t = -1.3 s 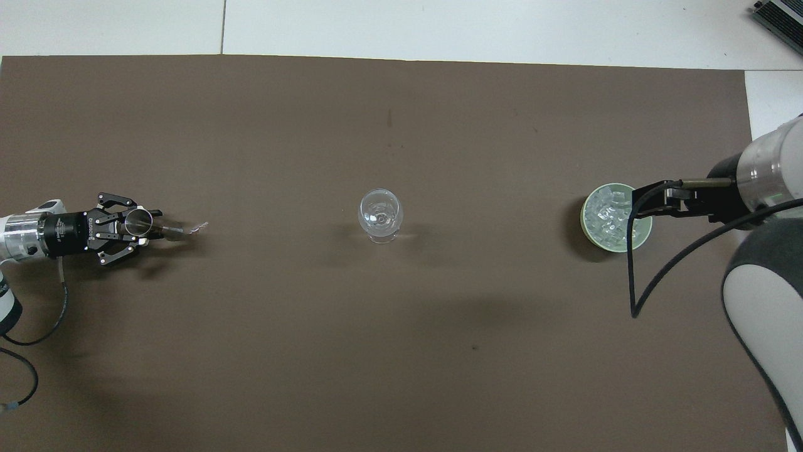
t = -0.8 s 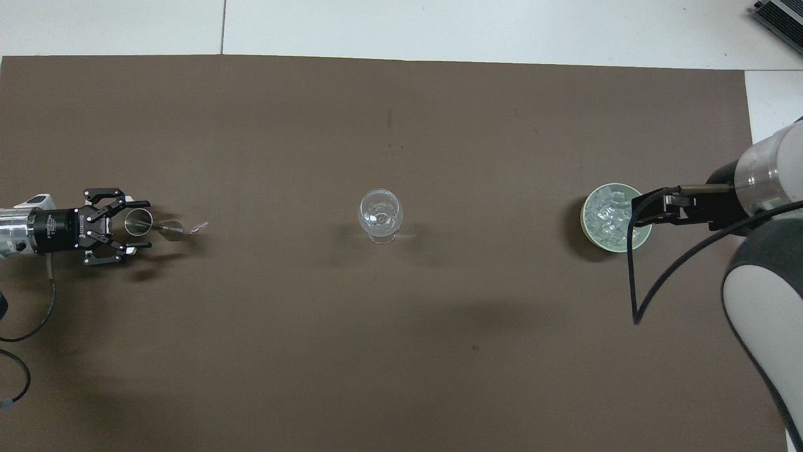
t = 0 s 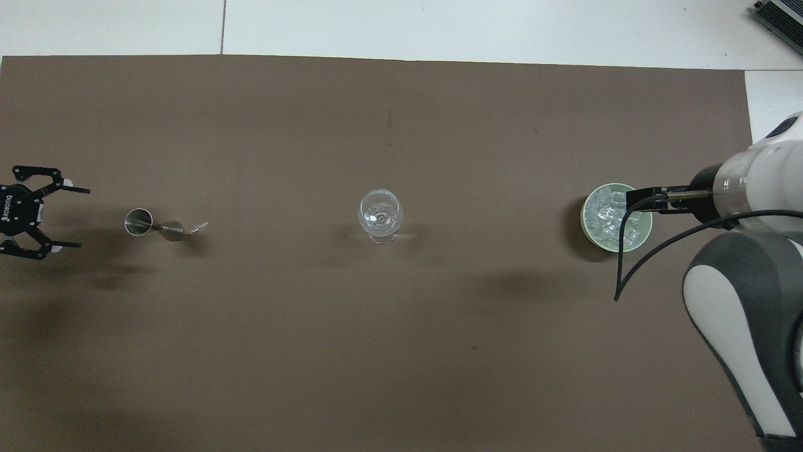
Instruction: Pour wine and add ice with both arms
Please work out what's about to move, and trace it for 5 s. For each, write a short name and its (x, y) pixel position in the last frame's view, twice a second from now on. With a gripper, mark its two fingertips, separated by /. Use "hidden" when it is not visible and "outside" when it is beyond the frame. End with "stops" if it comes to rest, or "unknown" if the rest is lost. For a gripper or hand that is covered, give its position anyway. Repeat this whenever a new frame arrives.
robot's left gripper: (80, 193)/(71, 243) (62, 176)/(40, 229) (50, 161)/(13, 216) (46, 166)/outside (31, 189)/outside (46, 206)/outside (60, 208)/outside (65, 208)/outside (69, 208)/outside (84, 210)/(14, 210) (97, 210)/(28, 207)
robot's right gripper: (692, 204)/(632, 204) (679, 209)/(626, 210) (658, 197)/(611, 197) (636, 195)/(601, 196) (627, 196)/(598, 197) (615, 197)/(604, 197) (620, 194)/(609, 194) (637, 194)/(624, 194) (620, 180)/(607, 180) (539, 180)/(525, 178) (447, 193)/(435, 186)

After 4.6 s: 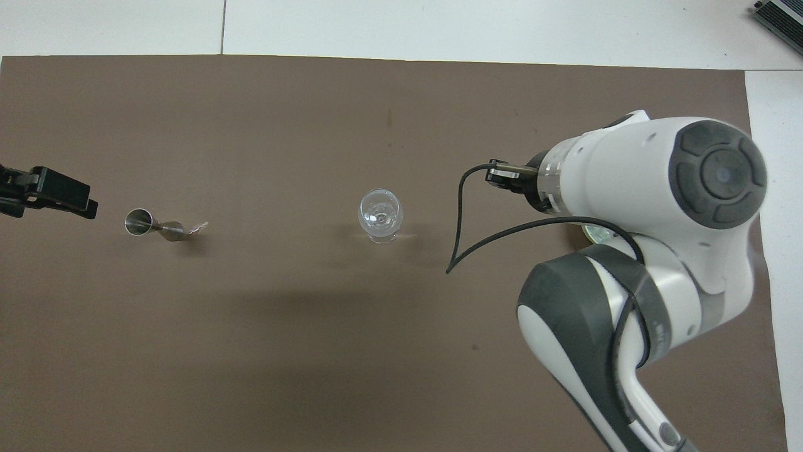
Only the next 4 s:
robot's right gripper: (516, 185)/(502, 181) (435, 189)/(423, 180) (388, 198)/(378, 189) (385, 194)/(375, 186) (383, 204)/(372, 194) (396, 210)/(366, 185) (486, 192)/(437, 162) (657, 184)/(594, 172) (702, 184)/(630, 177)

